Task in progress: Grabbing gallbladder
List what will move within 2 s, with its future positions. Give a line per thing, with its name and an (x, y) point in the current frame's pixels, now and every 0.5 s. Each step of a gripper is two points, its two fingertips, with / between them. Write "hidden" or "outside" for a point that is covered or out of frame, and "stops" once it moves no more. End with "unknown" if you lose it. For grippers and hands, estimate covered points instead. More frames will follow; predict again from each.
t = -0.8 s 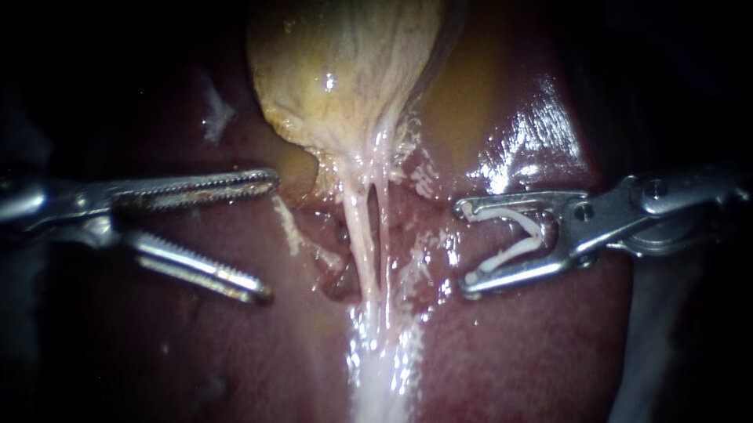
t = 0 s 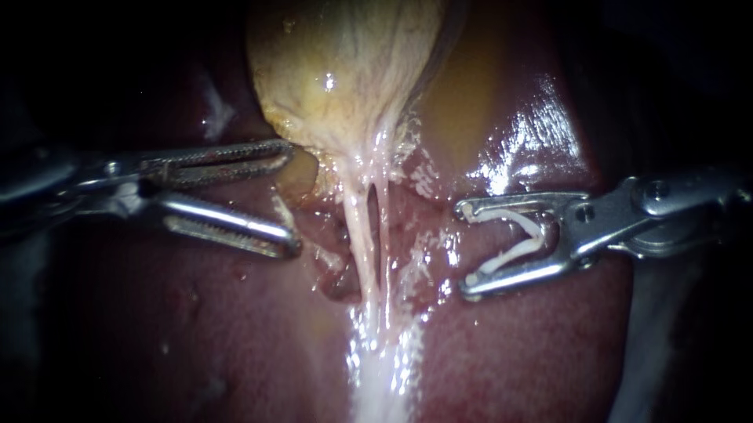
left gripper: (292, 150)/(298, 247) (312, 158)/(318, 225) (326, 159)/(341, 201) (332, 168)/(336, 178) (322, 168)/(325, 176)

